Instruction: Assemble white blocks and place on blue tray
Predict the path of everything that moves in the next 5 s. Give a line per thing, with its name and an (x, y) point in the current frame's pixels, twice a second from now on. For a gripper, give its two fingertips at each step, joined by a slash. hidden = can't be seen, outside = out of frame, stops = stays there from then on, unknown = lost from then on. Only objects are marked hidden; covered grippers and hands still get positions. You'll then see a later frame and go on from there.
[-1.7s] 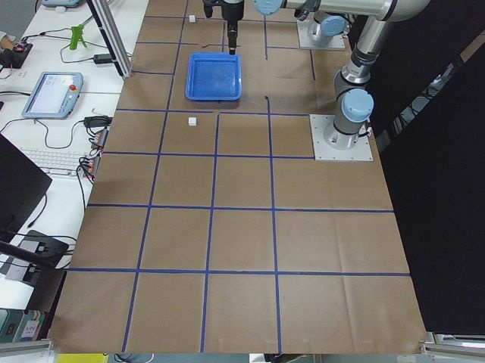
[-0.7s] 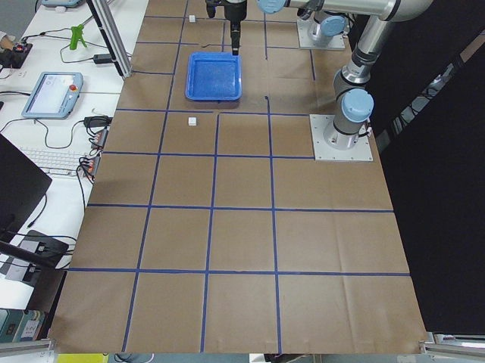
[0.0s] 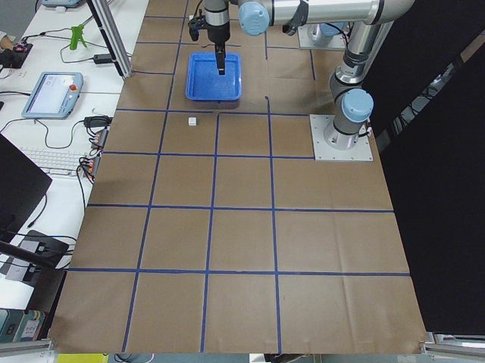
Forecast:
white block: (192, 121) (192, 121) (192, 121) (192, 121) (193, 119) (194, 117) (196, 110) (203, 92) (208, 85) (214, 79) (216, 78)
white block: (192, 18) (192, 18) (192, 18) (192, 18) (192, 18) (192, 18) (192, 18) (192, 17) (191, 13) (189, 8) (195, 6)
robot's left gripper: (222, 75)/(222, 61) (202, 104)/(203, 89) (195, 122)/(196, 107) (191, 129)/(192, 115) (191, 129)/(192, 117) (191, 125)/(192, 120) (194, 113)/(197, 108) (200, 92)/(206, 89) (210, 79)/(217, 79) (213, 79)/(219, 80) (210, 78)/(223, 79)
robot's right gripper: outside outside outside outside (192, 0)/(177, 0) (197, 16)/(183, 16) (198, 20)/(184, 21) (197, 21)/(186, 22) (194, 22)/(188, 22) (192, 12)/(186, 12) (198, 7)/(192, 8)

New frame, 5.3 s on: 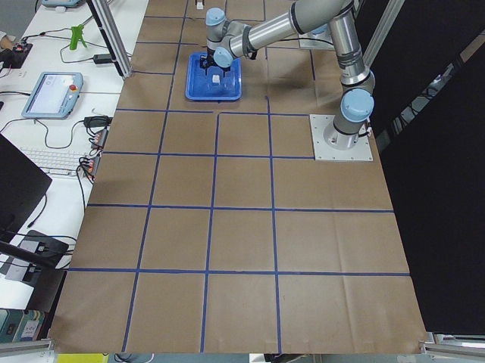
white block: (199, 5) (203, 19) (206, 33) (208, 56) (211, 64) (213, 70) (215, 73) stops
robot's left gripper: (208, 75)/(224, 76) (210, 65)/(227, 65) (221, 58)/(241, 55) (229, 57)/(247, 50) (233, 58)/(242, 46) (238, 56)/(236, 41) stops
robot's right gripper: (203, 10)/(198, 10) (210, 18)/(204, 17) (210, 38)/(203, 37) (211, 60)/(205, 59) (215, 70)/(208, 69) (217, 75)/(210, 74) (217, 76)/(211, 75) stops

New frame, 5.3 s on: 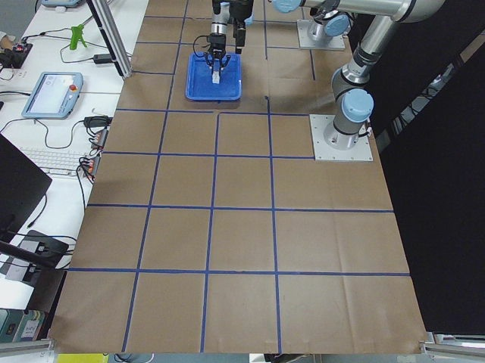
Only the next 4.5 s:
robot's right gripper: (219, 78)/(212, 78) (219, 78)/(212, 78) (219, 78)/(212, 78) (221, 79)/(211, 78) (220, 72)/(204, 69) (216, 54)/(202, 50) (214, 28)/(204, 21) outside outside outside

